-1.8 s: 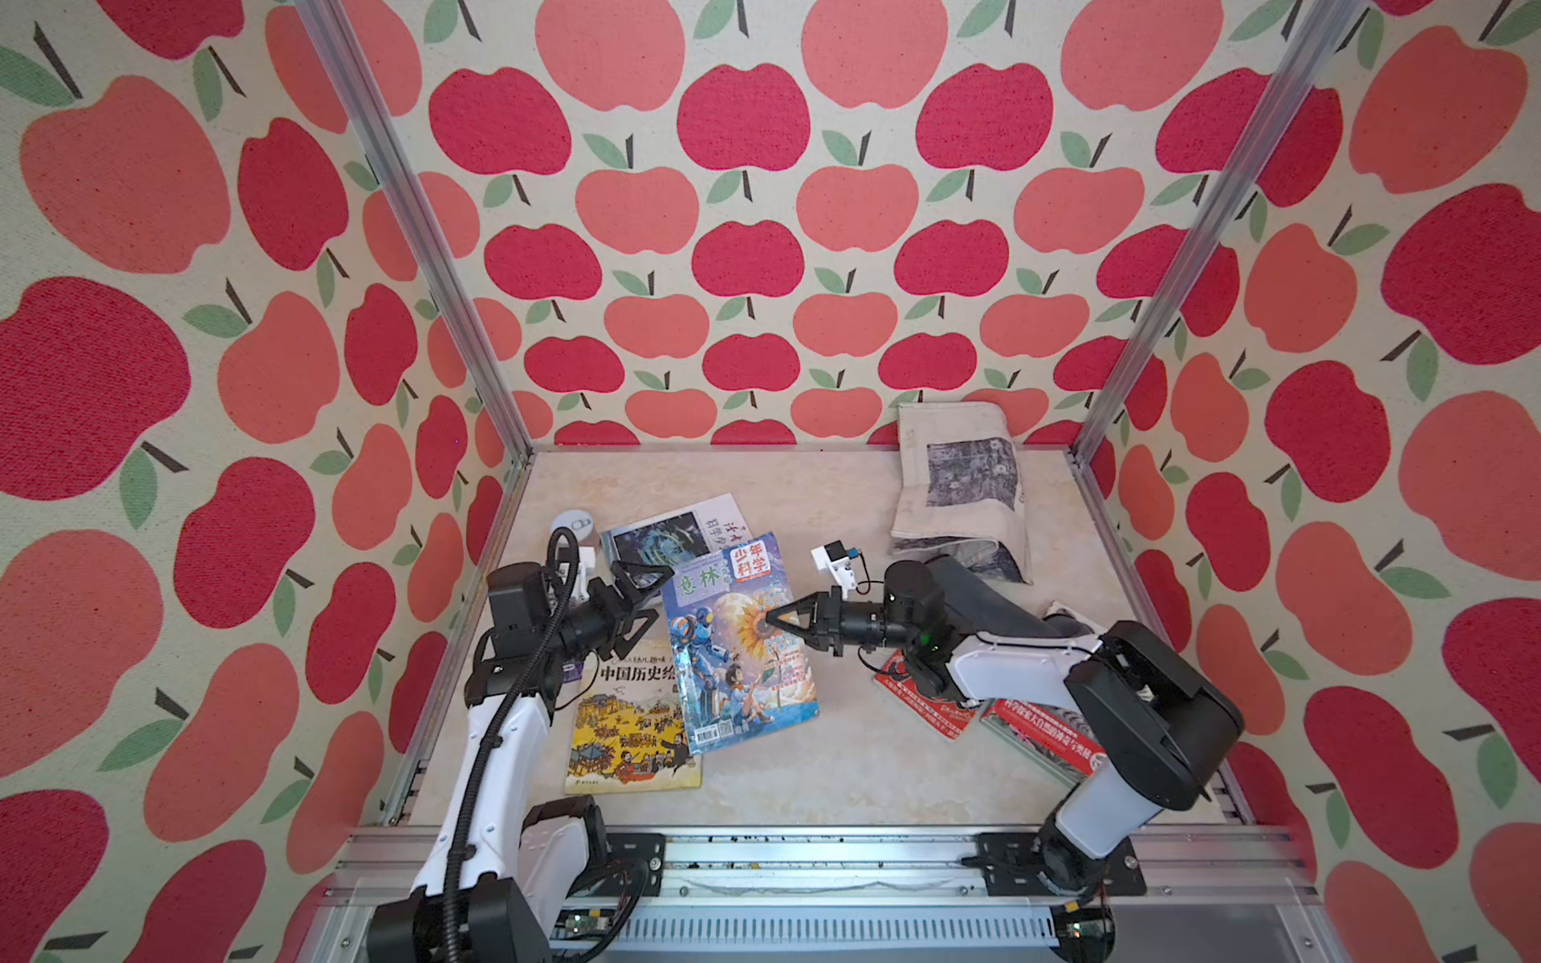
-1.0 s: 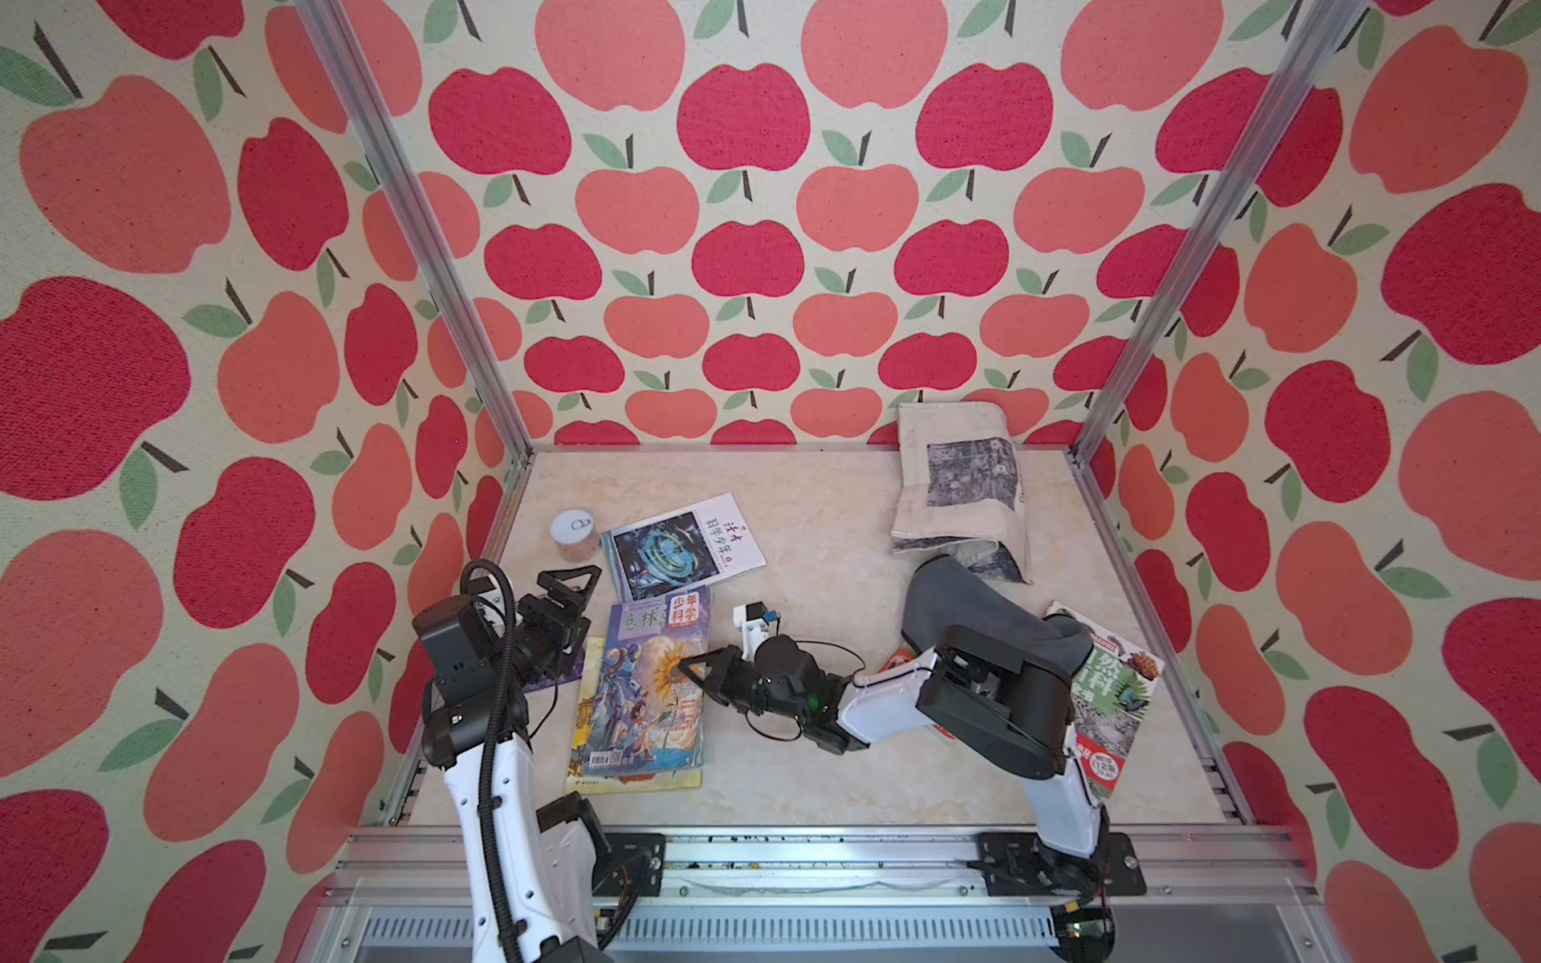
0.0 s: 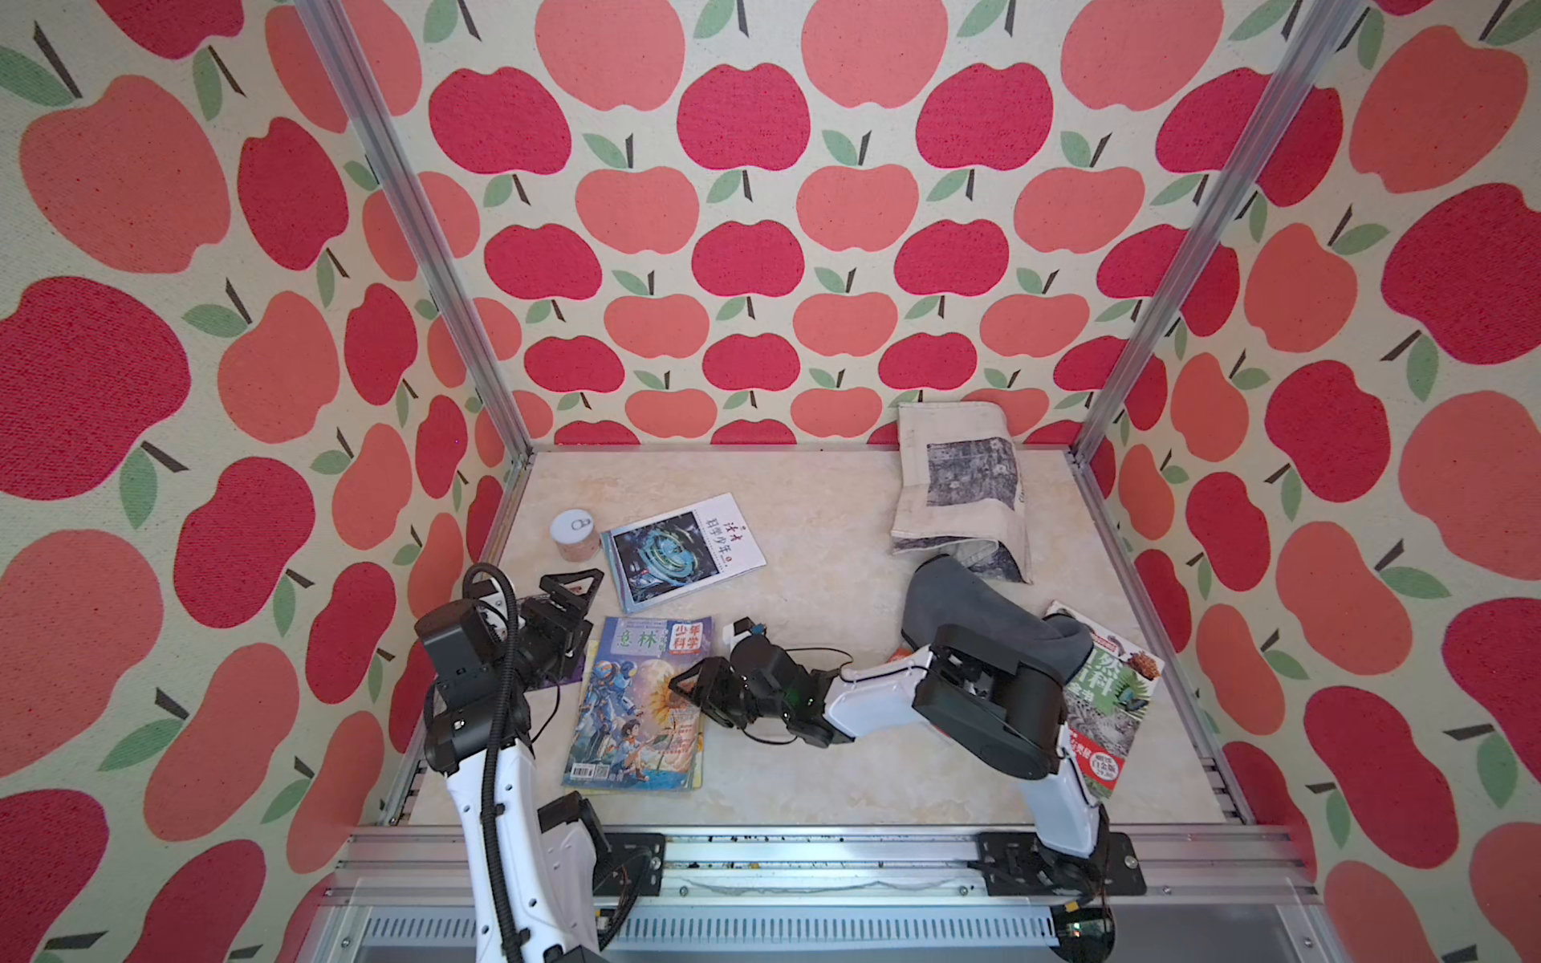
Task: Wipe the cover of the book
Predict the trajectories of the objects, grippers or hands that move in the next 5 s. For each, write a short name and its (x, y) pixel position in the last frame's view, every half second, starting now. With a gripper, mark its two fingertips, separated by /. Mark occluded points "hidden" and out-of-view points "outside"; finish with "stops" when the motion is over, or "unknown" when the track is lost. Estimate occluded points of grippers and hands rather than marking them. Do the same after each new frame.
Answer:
white book with galaxy cover: (684, 551) (684, 551) (684, 551) (685, 550) (705, 548) (775, 554) (811, 568) stops
robot's left gripper: (589, 623)/(599, 574) (628, 634)/(647, 585) (613, 602)/(638, 554) (615, 601)/(643, 557) (633, 582)/(665, 543) (724, 604)/(769, 581) (755, 580)/(803, 563) (749, 548)/(791, 529) (758, 559)/(798, 541) (764, 598)/(808, 581) (750, 522)/(792, 508)
robot's right gripper: (670, 683)/(687, 697) (727, 642)/(757, 658) (777, 565)/(814, 576) (747, 559)/(776, 569) (745, 528)/(771, 538) (819, 520)/(845, 534) (848, 509)/(885, 520) (851, 553)/(887, 567) (842, 558)/(877, 573) (829, 568)/(863, 580) (829, 570)/(864, 584)

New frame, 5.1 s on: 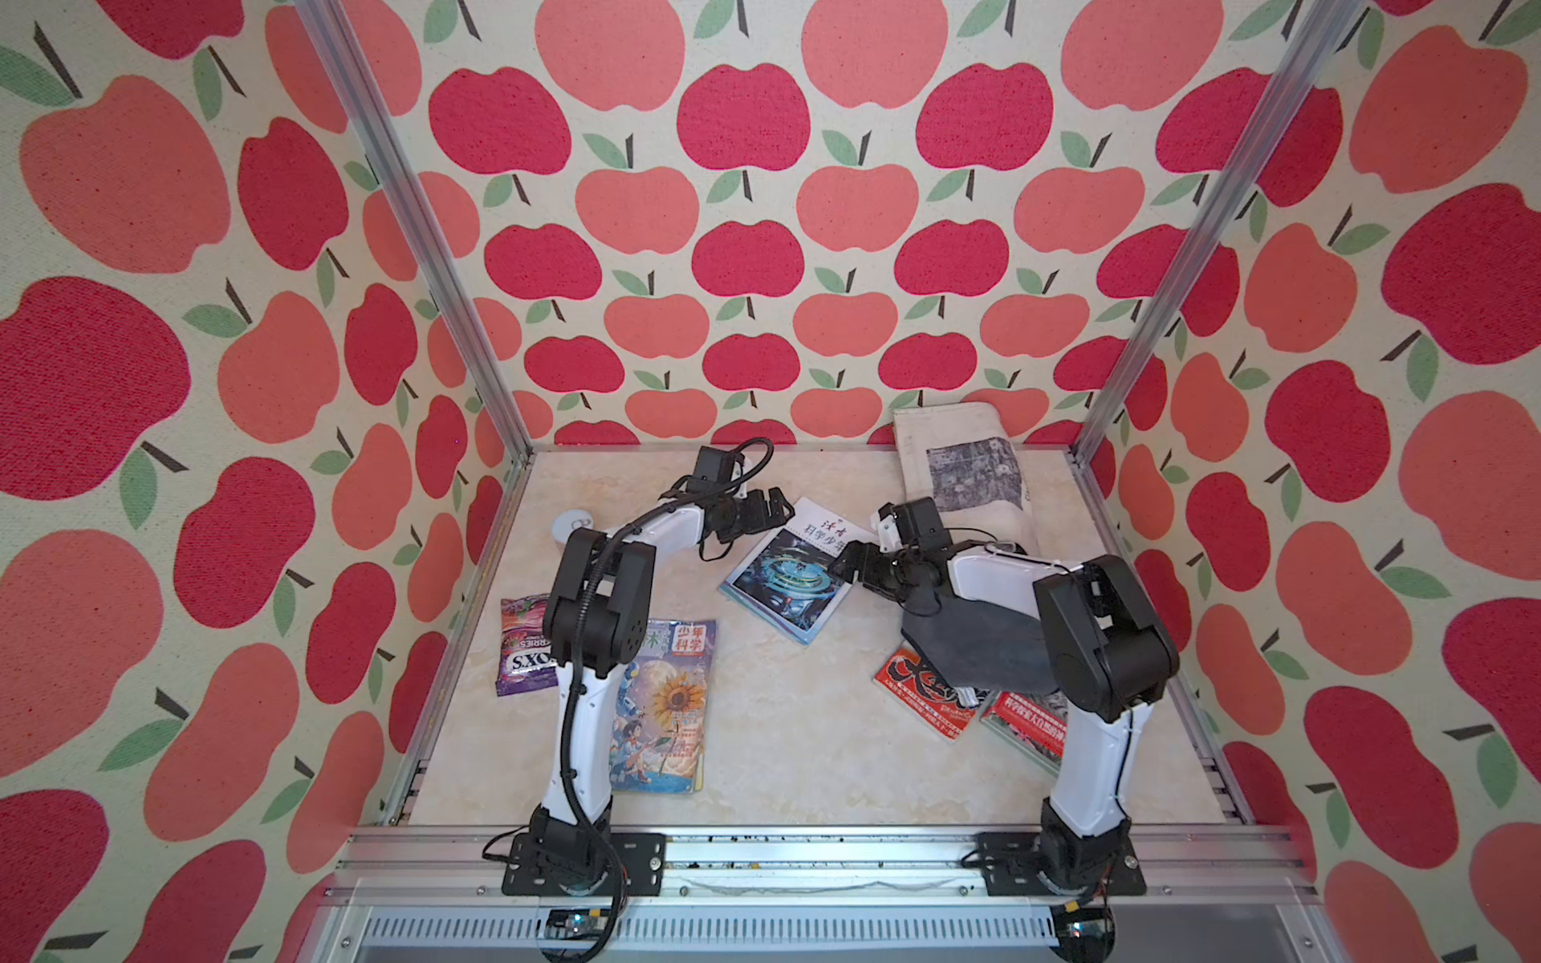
white book with galaxy cover: (799, 571) (799, 571) (802, 608) (804, 645) stops
dark grey cloth: (982, 631) (982, 631) (981, 629) (980, 626) (979, 626) (975, 624) (966, 619) (926, 613) (871, 614) (857, 625) (843, 636)
robot's left gripper: (752, 524)/(794, 511) (766, 537)/(804, 521) (770, 595)/(811, 576) (755, 646)/(800, 627) (739, 656)/(791, 640) (786, 625)/(838, 600) (775, 575)/(820, 529) (731, 559)/(773, 516) (704, 610)/(742, 572) (705, 611)/(745, 575) (709, 618)/(750, 583)
robot's right gripper: (829, 569)/(864, 584) (823, 566)/(858, 580) (830, 576)/(866, 589) (819, 641)/(857, 647) (904, 604)/(965, 598) (953, 653)/(1015, 657) (957, 638)/(960, 639) (941, 618)/(944, 618) (862, 610)/(866, 610) (847, 631)/(895, 611) (832, 638)/(878, 619)

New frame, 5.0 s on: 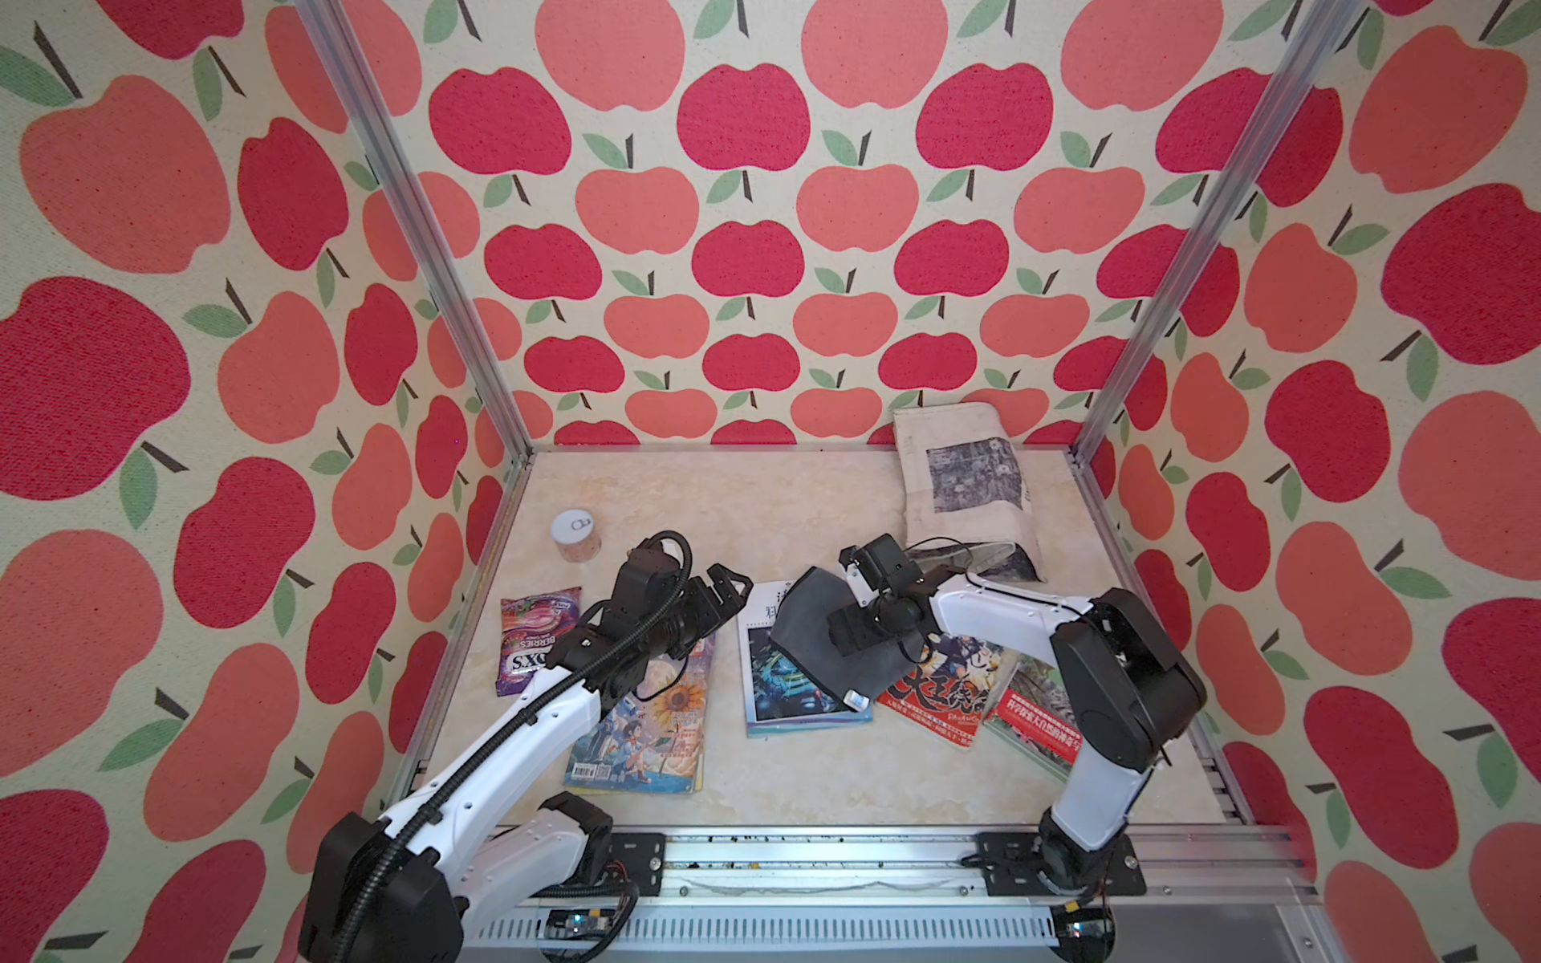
dark grey cloth: (843, 636) (844, 628) (816, 605) (774, 602) (798, 607) (796, 605) (775, 650) (777, 703) (779, 713) (794, 644) (814, 660)
robot's left gripper: (709, 618)/(750, 583) (705, 623)/(746, 588) (706, 630)/(745, 595) (707, 627)/(745, 591) (707, 628)/(747, 593) (709, 630)/(749, 595) (710, 641)/(750, 606) (708, 643)/(749, 608) (696, 632)/(734, 595) (694, 642)/(731, 604) (705, 649)/(742, 612)
robot's right gripper: (832, 638)/(878, 619) (860, 622)/(866, 619) (812, 592)/(815, 591) (760, 590)/(764, 589) (824, 598)/(827, 597) (790, 599)/(794, 598) (782, 646)/(785, 645) (776, 706)/(779, 704) (786, 718)/(789, 716) (795, 617)/(799, 616) (826, 634)/(829, 633)

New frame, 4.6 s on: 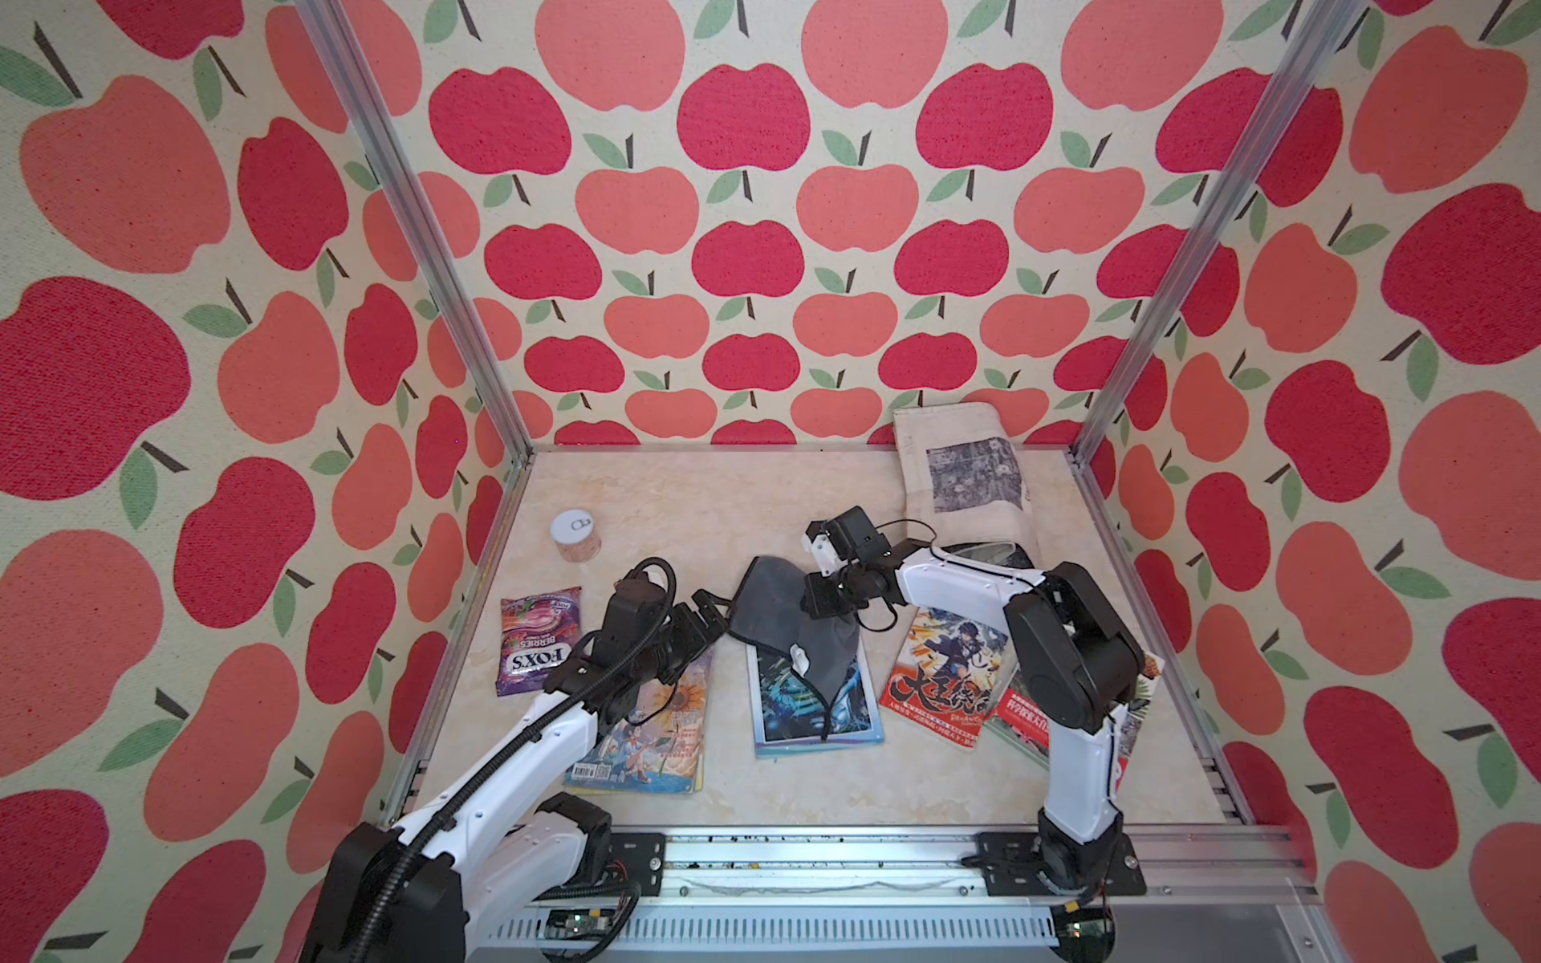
dark grey cloth: (797, 626) (819, 668) (840, 710) (813, 637) (784, 624) (795, 637) (797, 673) (801, 703) (808, 719) (788, 738) (849, 742)
robot's right gripper: (801, 606)/(805, 605) (828, 654)/(831, 652) (853, 697)/(856, 695) (820, 597)/(823, 596) (745, 607)/(748, 606) (835, 616)/(838, 615) (791, 663)/(794, 662) (841, 697)/(844, 696) (805, 724)/(808, 721) (779, 736)/(782, 733) (874, 740)/(877, 738)

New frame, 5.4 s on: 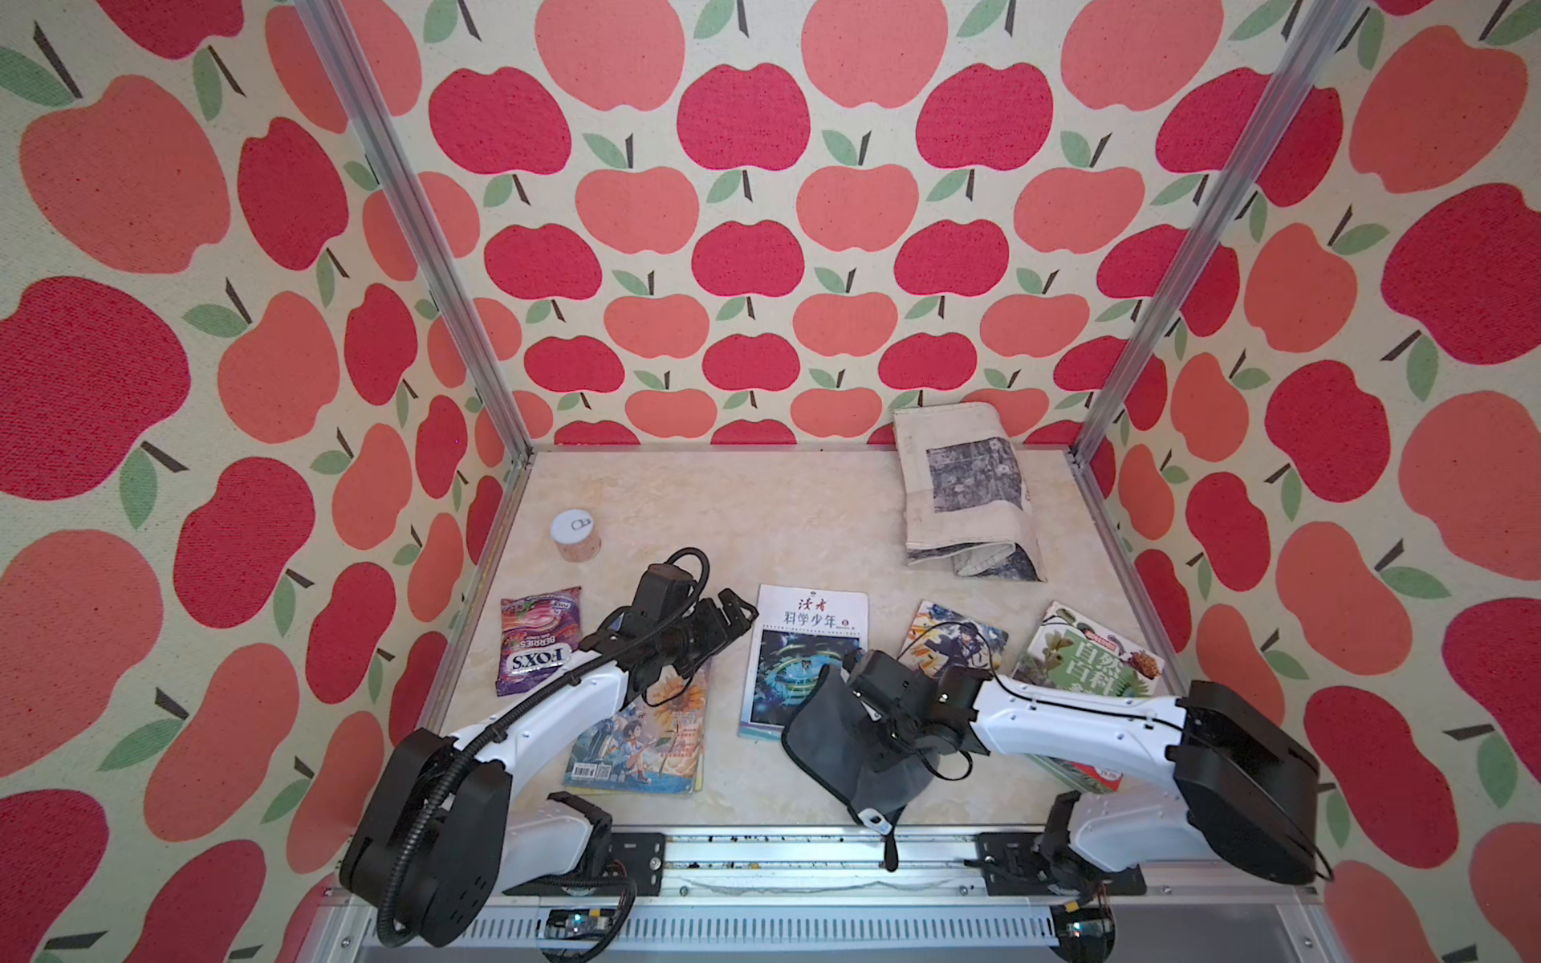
dark grey cloth: (857, 742) (794, 728) (809, 730) (843, 733) (821, 737) (799, 742) (850, 727) (868, 712) (865, 684) (843, 635) (832, 574)
robot's left gripper: (715, 645)/(756, 612) (713, 640)/(753, 607) (731, 621)/(772, 591) (749, 619)/(790, 592) (765, 652)/(808, 625) (769, 646)/(806, 614) (771, 647)/(809, 615) (759, 650)/(797, 617) (754, 664)/(794, 631) stops
robot's right gripper: (868, 743)/(871, 741) (783, 703)/(786, 701) (816, 725)/(819, 723) (861, 702)/(865, 701) (833, 718)/(836, 716) (784, 724)/(787, 722) (853, 704)/(856, 703) (879, 683)/(882, 683) (870, 674)/(873, 674) (830, 617)/(833, 618) (820, 568)/(823, 568)

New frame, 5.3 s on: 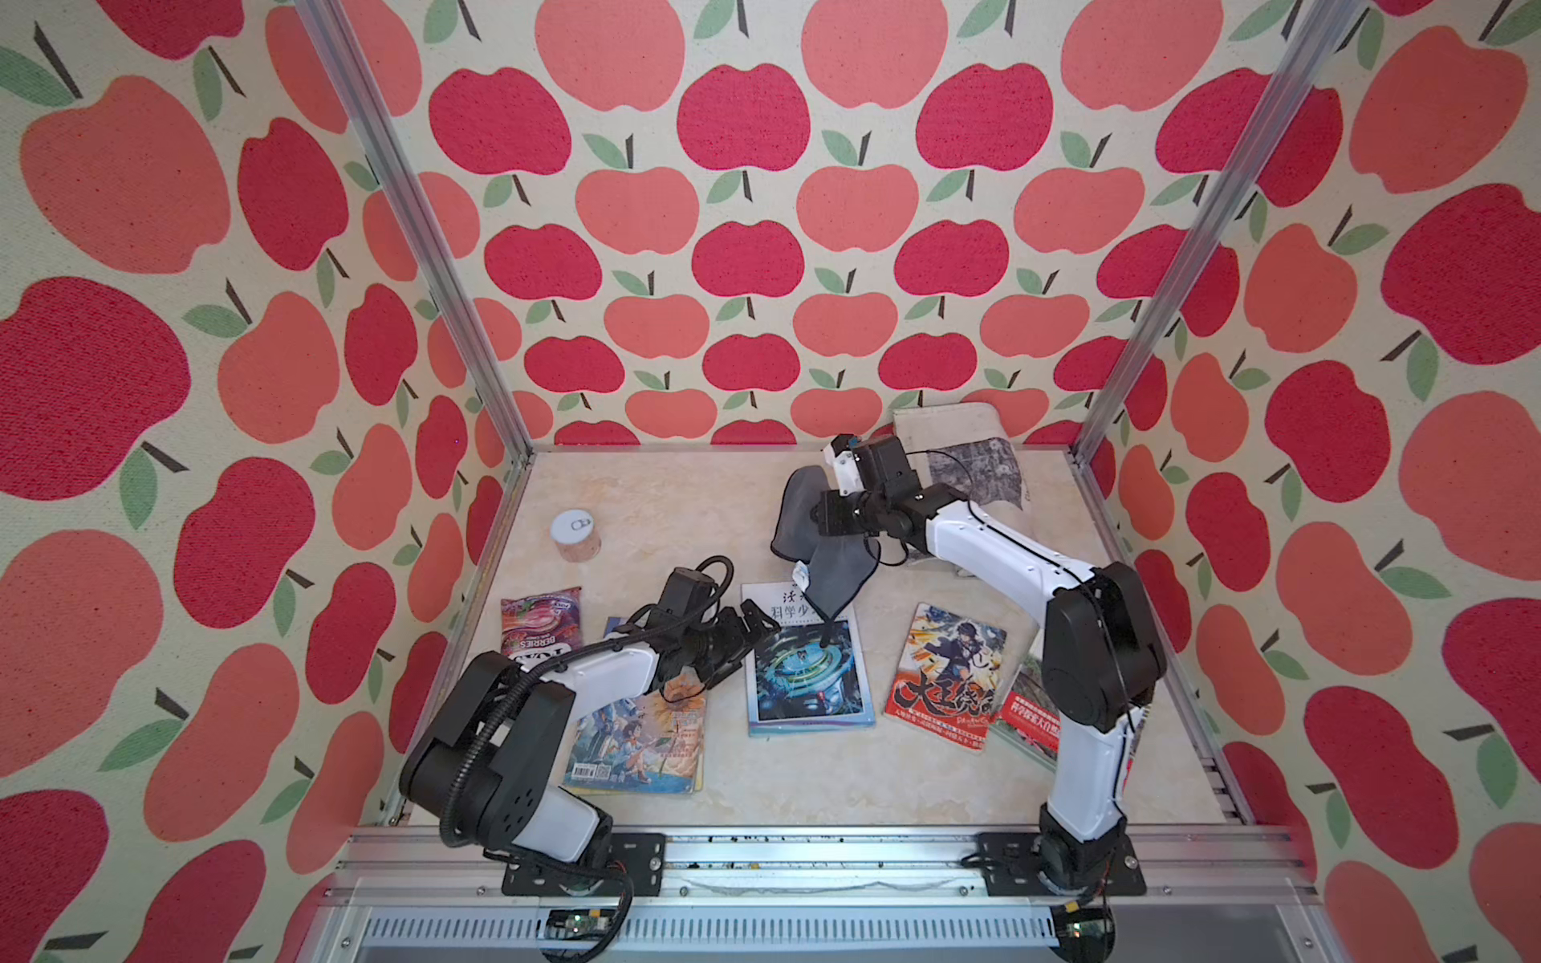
dark grey cloth: (826, 537) (799, 609) (826, 648) (811, 691) (830, 700) (840, 710) (800, 718) (821, 716) (840, 703) (832, 661) (821, 621)
robot's right gripper: (812, 514)/(815, 514) (805, 607)/(808, 606) (837, 654)/(840, 653) (801, 699)/(804, 697) (795, 695)/(798, 693) (839, 715)/(842, 713) (761, 714)/(764, 712) (827, 726)/(830, 724) (851, 702)/(855, 700) (828, 631)/(831, 631) (813, 603)/(816, 603)

